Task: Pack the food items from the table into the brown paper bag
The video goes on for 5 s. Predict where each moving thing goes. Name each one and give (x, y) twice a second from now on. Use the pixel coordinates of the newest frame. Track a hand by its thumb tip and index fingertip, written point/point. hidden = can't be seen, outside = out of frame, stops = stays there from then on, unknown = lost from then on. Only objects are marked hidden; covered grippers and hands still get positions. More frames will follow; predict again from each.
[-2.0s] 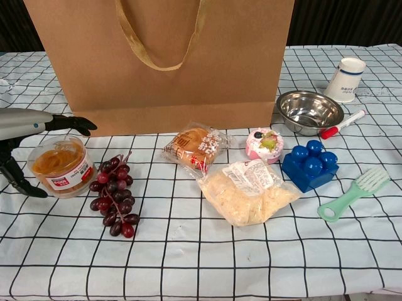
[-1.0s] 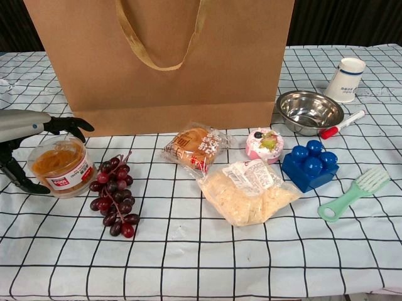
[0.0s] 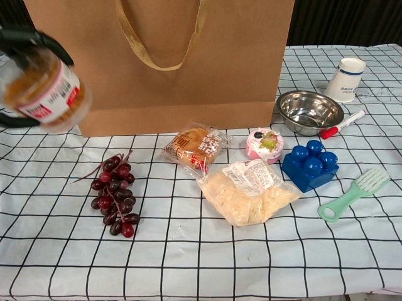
bunch of red grapes: (116, 195) (116, 195) (116, 195) (116, 195) (116, 195) (116, 195) (116, 195) (116, 195) (115, 191) (113, 180) (98, 139)
left robot hand: (38, 122)/(72, 64) outside outside outside outside outside (29, 182)/(95, 111) (76, 198)/(143, 142) (92, 201)/(146, 162) (99, 192)/(137, 168) (87, 157)/(123, 134)

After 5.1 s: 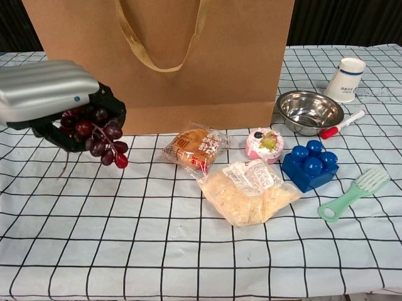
left robot hand: (84, 148)/(120, 125) outside outside outside outside outside outside (58, 189)/(115, 126) (152, 172)/(200, 119) (187, 174)/(228, 125) (193, 161)/(222, 135)

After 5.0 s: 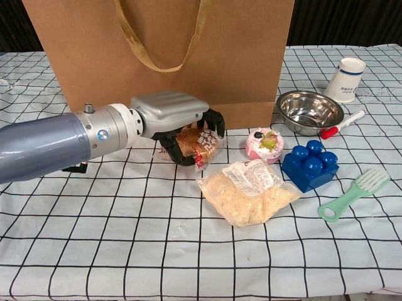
wrapped brown bun: (193, 144) (180, 122) (122, 3) hidden hidden hidden hidden hidden hidden hidden hidden
left robot hand: (193, 161)/(222, 135) (173, 144)/(212, 110) (114, 15)/(154, 0) outside outside outside outside outside outside outside outside
right robot hand: outside outside outside outside outside outside outside (401, 179)/(369, 101) (317, 217)/(250, 153) (254, 214)/(200, 161) (251, 213)/(205, 168)

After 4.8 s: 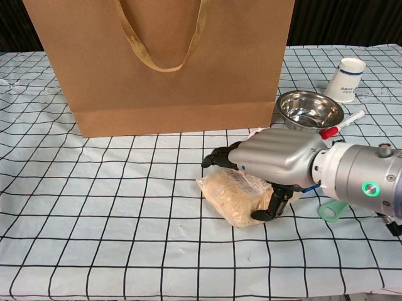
packet of pale bread: (246, 193) (246, 193) (249, 178) (302, 79) hidden hidden hidden hidden hidden hidden hidden
right robot hand: (253, 215)/(203, 166) (248, 209)/(207, 172) (246, 185)/(217, 160) (298, 83)/(267, 50) outside outside outside outside outside (337, 5)/(301, 0) (299, 81)/(266, 57)

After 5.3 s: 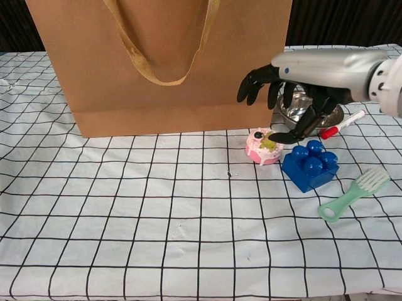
small pink cake: (264, 146) (264, 146) (264, 146) (261, 145) (271, 122) (358, 28) hidden hidden hidden hidden hidden
right robot hand: (270, 137)/(239, 100) (273, 152)/(246, 119) (273, 161)/(248, 129) (267, 162)/(246, 131) (274, 141)/(254, 108) (362, 48)/(336, 23) outside outside outside outside outside

